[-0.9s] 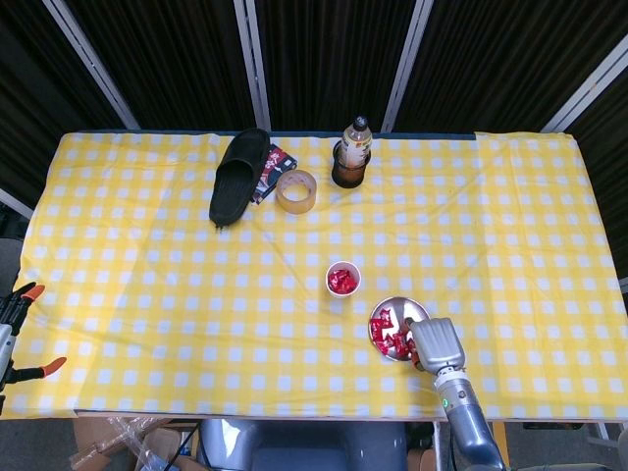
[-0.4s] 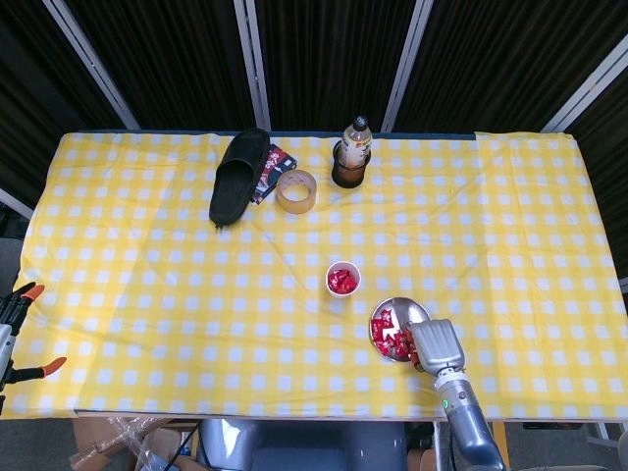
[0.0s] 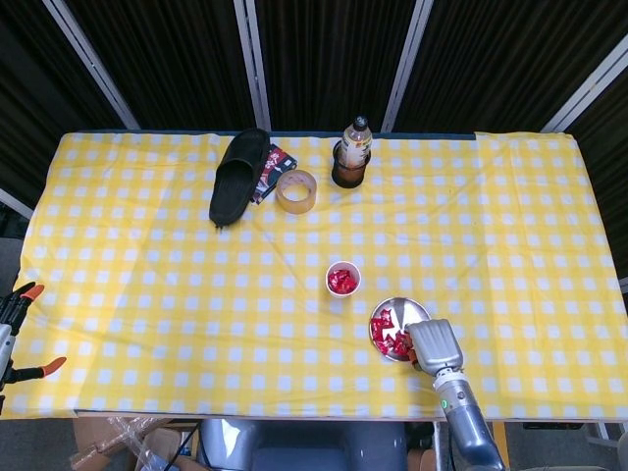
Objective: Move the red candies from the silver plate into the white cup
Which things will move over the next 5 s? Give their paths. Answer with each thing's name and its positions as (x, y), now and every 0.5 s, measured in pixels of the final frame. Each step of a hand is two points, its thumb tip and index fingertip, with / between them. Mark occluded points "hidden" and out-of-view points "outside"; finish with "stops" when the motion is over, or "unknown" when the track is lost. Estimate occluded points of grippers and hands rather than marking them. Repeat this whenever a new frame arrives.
red wrapped candy: (408, 343) (405, 340) (395, 332) (374, 314) (345, 288) (336, 277) (340, 277) stops
right robot hand: (411, 349)/(408, 338) (407, 347)/(403, 337) (397, 335)/(392, 324) (376, 315)/(372, 303) (347, 293)/(343, 281) (337, 284)/(332, 272) (339, 285)/(330, 264) (348, 296)/(337, 270) (375, 326)/(365, 297) (392, 344)/(382, 313) (392, 342)/(384, 314)

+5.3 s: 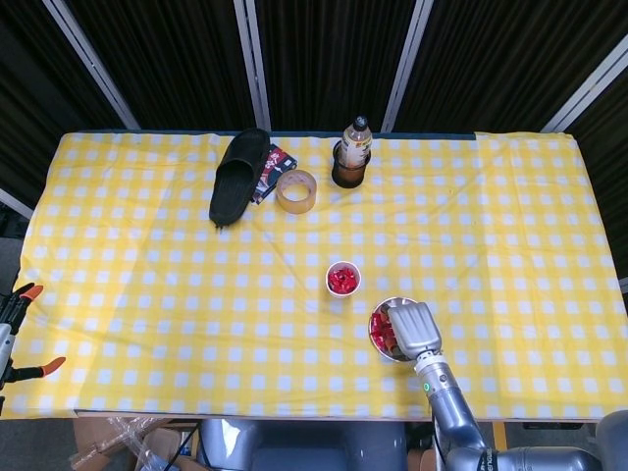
red wrapped candy: (385, 318) (390, 316) (396, 315) (400, 316) (398, 315) (395, 313) (382, 296) (359, 278) (347, 273) (345, 277) (345, 278)
red wrapped candy: (390, 337) (394, 334) (399, 331) (401, 331) (399, 329) (397, 328) (395, 329) hidden hidden hidden (392, 331)
right robot hand: (391, 339)/(384, 316) (395, 335)/(389, 313) (403, 336)/(397, 312) (408, 332)/(402, 314) (405, 329)/(400, 313) (400, 324)/(396, 309) (385, 304)/(380, 290) (363, 287)/(359, 272) (351, 283)/(346, 267) (349, 284)/(341, 261) (372, 292)/(362, 266)

